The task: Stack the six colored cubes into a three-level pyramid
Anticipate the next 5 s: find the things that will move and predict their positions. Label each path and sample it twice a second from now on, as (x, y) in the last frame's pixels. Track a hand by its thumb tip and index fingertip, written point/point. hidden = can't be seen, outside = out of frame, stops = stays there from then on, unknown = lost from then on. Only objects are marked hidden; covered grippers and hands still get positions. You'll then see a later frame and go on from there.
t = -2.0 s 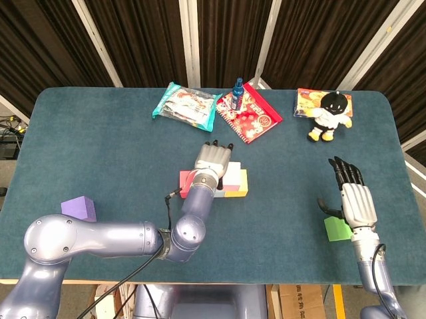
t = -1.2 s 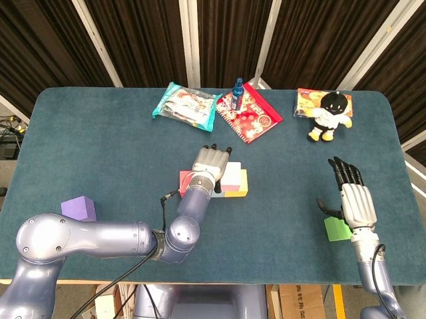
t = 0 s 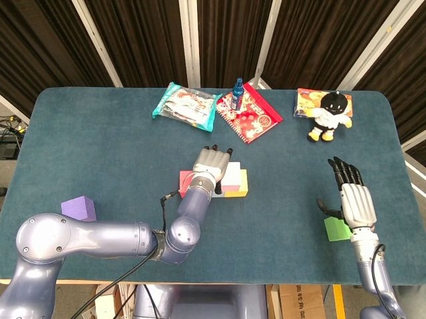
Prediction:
purple cube: (79, 212) (79, 212) (79, 212) (79, 212) (79, 212) (79, 212) (79, 212) (79, 211) (91, 200) (129, 176) (174, 170)
left robot hand: (219, 193)/(230, 150) (218, 191)/(230, 146) (190, 185)/(201, 138) (130, 181)/(141, 130) (67, 222)/(80, 174) (60, 235)/(69, 189) (67, 233)/(74, 188) (71, 227)/(78, 184) (83, 214)/(90, 172) (121, 190)/(131, 147) (166, 182)/(181, 140)

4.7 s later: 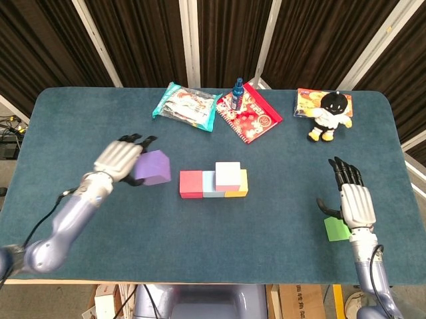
purple cube: (152, 167) (190, 172) (201, 174) (203, 176) (203, 176) stops
left robot hand: (143, 181)/(156, 138) (181, 183)/(197, 142) (193, 185)/(211, 146) (195, 187)/(212, 148) (196, 187)/(212, 148) (197, 188)/(214, 149) (198, 189)/(216, 150) (198, 190)/(216, 151) (198, 189)/(216, 150) (197, 190)/(216, 151) (194, 191)/(213, 150)

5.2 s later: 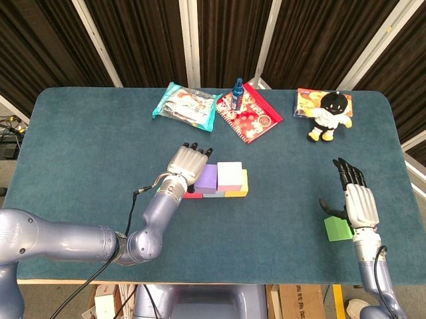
left robot hand: (192, 191)/(212, 150) (190, 191)/(210, 148) (199, 194)/(220, 152) (208, 195)/(229, 153) (211, 194)/(230, 153) stops

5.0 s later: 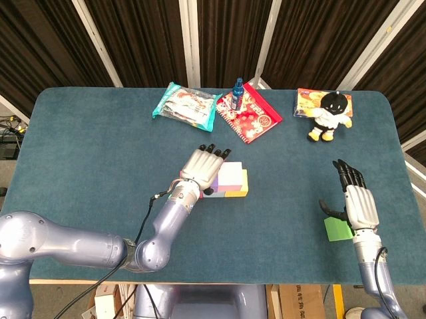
green cube: (339, 228) (339, 228) (339, 228) (339, 228) (339, 228) (339, 228) (339, 227) (336, 225) (333, 212) (306, 181) (260, 171)
left robot hand: (212, 192)/(230, 150) (190, 189)/(206, 141) (126, 192)/(133, 140) (71, 216)/(65, 163) (66, 220)/(59, 166) (69, 221)/(63, 167) (69, 221)/(63, 167) (70, 221)/(63, 167) (69, 220)/(62, 166) (66, 217)/(59, 163) (63, 217)/(55, 163)
right robot hand: (320, 201)/(333, 161) (322, 201)/(335, 161) (321, 202)/(332, 161) (325, 213)/(329, 171) (325, 235)/(322, 193) (328, 241)/(322, 200) (334, 242)/(329, 202) (333, 237)/(330, 195) (331, 226)/(329, 182) (308, 196)/(300, 147) (262, 187)/(246, 137)

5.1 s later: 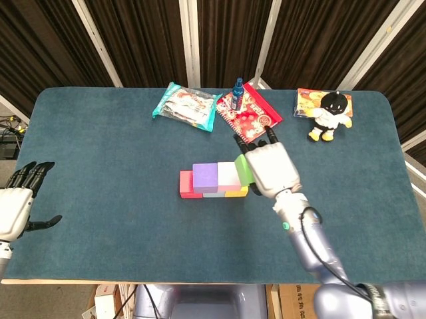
green cube: (251, 169) (231, 172) (229, 169) (225, 170) (222, 170) (223, 171) (224, 170) (225, 169) (223, 170) (221, 171) (219, 171)
left robot hand: (62, 217)/(55, 163) (62, 216)/(55, 162) (61, 214)/(53, 161) (60, 212)/(51, 158) (56, 207)/(44, 152) (57, 208)/(45, 153) (57, 208)/(46, 154) stops
right robot hand: (252, 185)/(235, 136) (226, 188)/(220, 139) (223, 182)/(221, 133) (220, 182)/(217, 136) (216, 182)/(211, 136) (217, 182)/(213, 137) (218, 181)/(214, 135) (219, 181)/(213, 134) (217, 183)/(211, 136) (215, 184)/(209, 137) (213, 184)/(206, 138)

